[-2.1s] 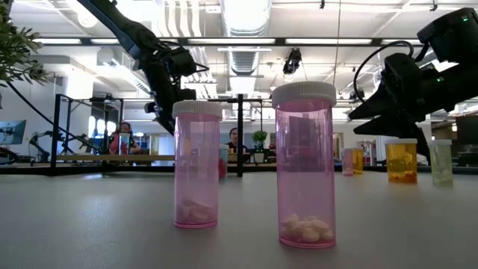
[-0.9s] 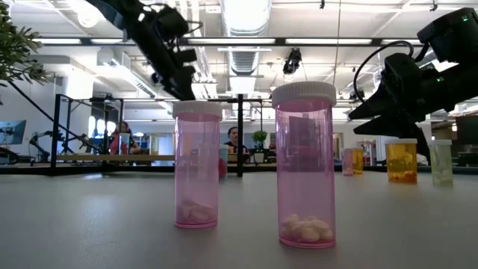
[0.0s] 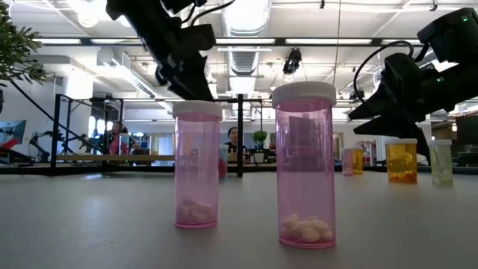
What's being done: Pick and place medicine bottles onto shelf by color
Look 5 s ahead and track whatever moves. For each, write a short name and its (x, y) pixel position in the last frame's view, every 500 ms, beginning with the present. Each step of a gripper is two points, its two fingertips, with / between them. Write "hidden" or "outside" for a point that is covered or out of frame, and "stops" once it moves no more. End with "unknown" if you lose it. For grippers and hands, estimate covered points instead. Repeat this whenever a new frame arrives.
pale yellow pill bottle: (200, 161) (200, 161) (200, 161) (200, 160) (199, 159) (191, 141) (169, 120) (147, 132) (148, 136) (149, 140) (150, 143)
robot's left gripper: (203, 107)/(211, 104) (197, 130)/(217, 120) (197, 147)/(218, 143) (200, 148)/(213, 145) (204, 146)/(212, 144) (205, 131)/(213, 129) (168, 109)/(174, 109) (143, 122)/(149, 123) (144, 129)/(150, 130) stops

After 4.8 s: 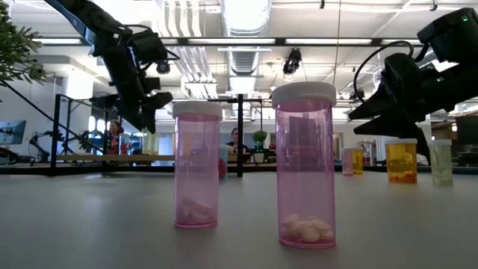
robot's left gripper: (145, 131)/(151, 131) (144, 131)/(151, 131) (143, 131)/(151, 131) (143, 131)/(151, 131) (143, 132)/(151, 132) (142, 133)/(149, 133) (142, 131)/(149, 132) (147, 136)/(154, 136) (143, 135)/(150, 135) (141, 135)/(151, 135) (147, 121)/(159, 121)

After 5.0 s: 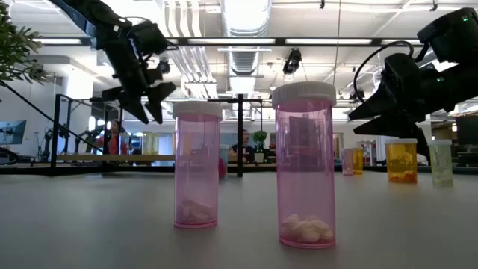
blue bottle with red pills: (219, 162) (219, 162) (219, 162) (219, 162) (219, 162) (219, 162) (220, 158) (185, 148) (150, 137) (115, 127) (116, 131)
robot's left gripper: (147, 121)/(159, 121) (178, 93)/(187, 90) (202, 105)/(215, 99) (210, 125)/(228, 119) (211, 147)/(231, 145) (214, 152)/(228, 151) (219, 148)/(227, 147) (190, 104)/(197, 102) (130, 97)/(136, 98) (115, 119)/(122, 120) (124, 122)/(130, 123)

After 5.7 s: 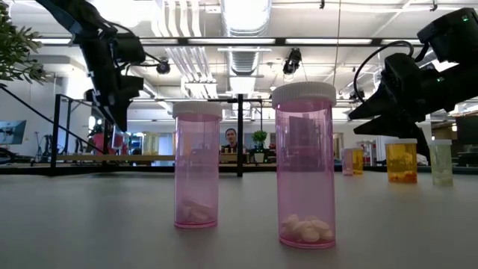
robot's left gripper: (119, 129)/(123, 129) (124, 134)/(126, 135) (123, 136)/(125, 137) (122, 136)/(124, 137) (119, 138)/(121, 139) (118, 136)/(121, 138) (122, 126)/(126, 128) (129, 106)/(133, 107) (162, 86)/(165, 86) (205, 68)/(208, 66) (258, 42)/(263, 35)

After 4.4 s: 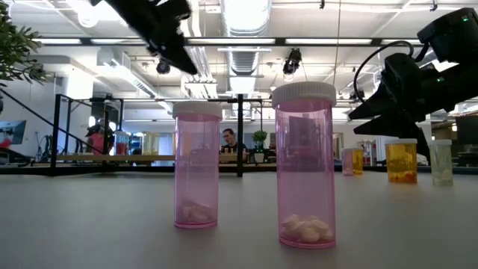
pink pill bottle: (197, 164) (197, 164) (197, 164) (197, 164) (197, 164) (201, 159) (222, 135) (243, 111) (228, 93) (216, 114) (213, 127)
robot's left gripper: (194, 72)/(196, 72) (252, 44)/(257, 37) (279, 19)/(284, 5) (277, 6)/outside (221, 44)/(190, 7) (217, 127)/(183, 128) (214, 133)/(197, 134) (248, 101)/(246, 98) (228, 80)/(230, 77) (212, 107)/(218, 107) (211, 125)/(216, 126)

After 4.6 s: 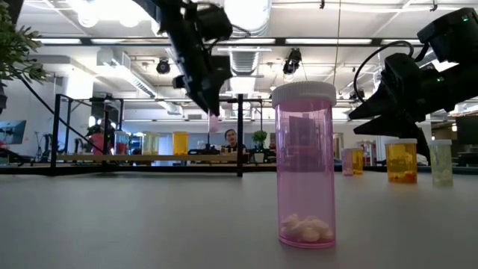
pink pill bottle: (214, 120) (213, 129) (212, 139) (212, 143) stops
robot's left gripper: (210, 113)/(215, 114) (211, 127)/(216, 127) (210, 135)/(215, 135) (209, 138)/(214, 139) (208, 138)/(213, 139) (209, 137)/(215, 138) (212, 115)/(219, 115) (214, 87)/(221, 86) (221, 75)/(228, 72) (241, 48)/(248, 43) (254, 28)/(261, 21)
robot's right gripper: (347, 115)/(351, 129) (347, 116)/(351, 129) (347, 115)/(351, 129) (347, 115)/(351, 129) (347, 115)/(351, 129) (347, 115)/(351, 129) (347, 115)/(351, 129) (347, 115)/(351, 129) (347, 115)/(351, 129) (343, 89)/(351, 103) (335, 55)/(340, 72)

